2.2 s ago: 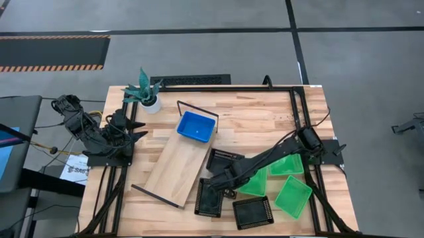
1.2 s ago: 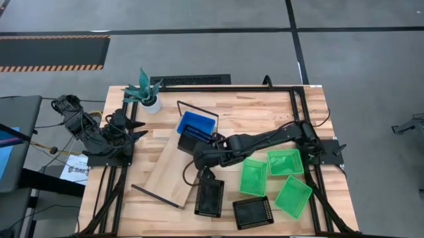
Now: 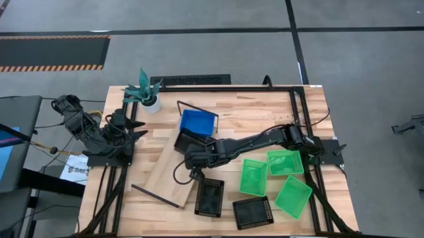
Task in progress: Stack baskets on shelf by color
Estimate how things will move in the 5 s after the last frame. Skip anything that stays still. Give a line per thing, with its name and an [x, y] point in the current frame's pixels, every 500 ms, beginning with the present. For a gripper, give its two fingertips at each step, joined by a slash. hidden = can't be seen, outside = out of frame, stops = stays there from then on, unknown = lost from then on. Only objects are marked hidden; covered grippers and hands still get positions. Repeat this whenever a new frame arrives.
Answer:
robot's right gripper: [196, 160]/[196, 159] [195, 161]/[196, 158] [191, 163]/[194, 156] [214, 152]/[217, 148] [204, 160]/[206, 156] [215, 149]/[218, 145] [220, 130]/[223, 126] [211, 136]/[213, 132] [211, 151]/[214, 146] [211, 183]/[214, 174] [218, 202]/[223, 191]

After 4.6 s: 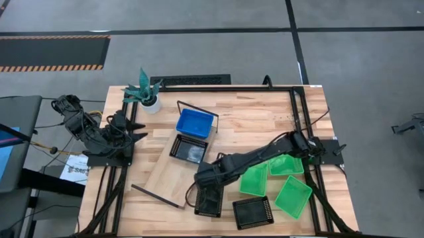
black plastic basket: [209, 198] [209, 198] [209, 198] [209, 198] [209, 198] [209, 198] [214, 193] [213, 193] [210, 186] [199, 154] [197, 134]
robot's right gripper: [212, 185]/[216, 175] [220, 203]/[224, 192] [224, 212]/[219, 200] [226, 207]/[218, 198] [225, 205]/[217, 197] [225, 204]/[217, 197] [222, 202]/[221, 201] [219, 204]/[219, 203] [215, 200]/[215, 200] [200, 160]/[200, 160] [194, 148]/[194, 148]

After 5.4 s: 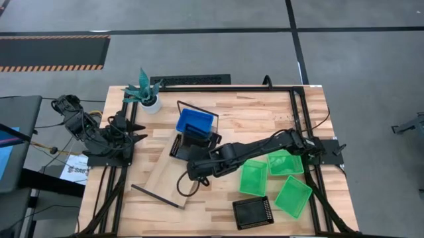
black plastic basket: [199, 139] [196, 143] [193, 147] [193, 147] [192, 147] [192, 147] [192, 148] [190, 148] [186, 147] stops
robot's right gripper: [196, 151]/[196, 151] [196, 152]/[196, 151] [195, 155]/[196, 152] [201, 152]/[202, 150] [207, 151]/[208, 150] [204, 152]/[205, 152] [216, 156]/[216, 156] [206, 159]/[207, 159] [202, 156]/[203, 155] [207, 152]/[208, 152] [227, 186]/[229, 182]

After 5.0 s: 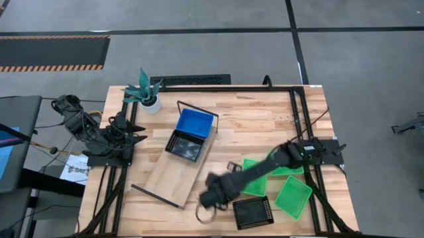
black plastic basket: [253, 213] [253, 213] [254, 210] [254, 207] [254, 207] [250, 202] [229, 177] [208, 152] [194, 139] stops
robot's right gripper: [227, 186]/[229, 182] [252, 234]/[253, 222] [253, 234]/[254, 223] [250, 236]/[251, 226] [252, 228]/[253, 219] [254, 223]/[256, 215] [246, 223]/[246, 222] [208, 171]/[208, 171] [186, 151]/[186, 151] [185, 155]/[185, 154] [186, 153]/[187, 151]

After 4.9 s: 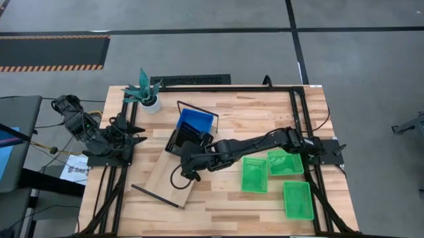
black plastic basket: [192, 138] [192, 138] [184, 143] stops
robot's right gripper: [186, 152]/[187, 151] [186, 153]/[187, 151] [184, 151]/[186, 146] [183, 154]/[185, 149] [182, 156]/[184, 152] [219, 171]/[222, 167] [238, 197]/[242, 191] [242, 206]/[245, 197] [262, 194]/[266, 186] [256, 193]/[258, 184] [256, 193]/[256, 184]

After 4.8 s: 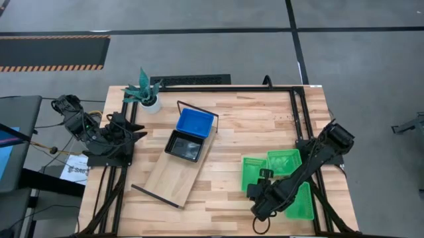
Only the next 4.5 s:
green plastic basket: [254, 175] [248, 170] [241, 165] [206, 160] [181, 165] [176, 175] [176, 174] [177, 172] [174, 178] [174, 178]
robot's right gripper: [257, 195]/[258, 186] [250, 191]/[250, 186] [240, 182]/[240, 182] [200, 169]/[199, 168] [191, 181]/[191, 181] [187, 188]/[186, 188] [189, 189]/[187, 188] [189, 187]/[186, 185] [191, 186]/[185, 182] [198, 186]/[193, 177]

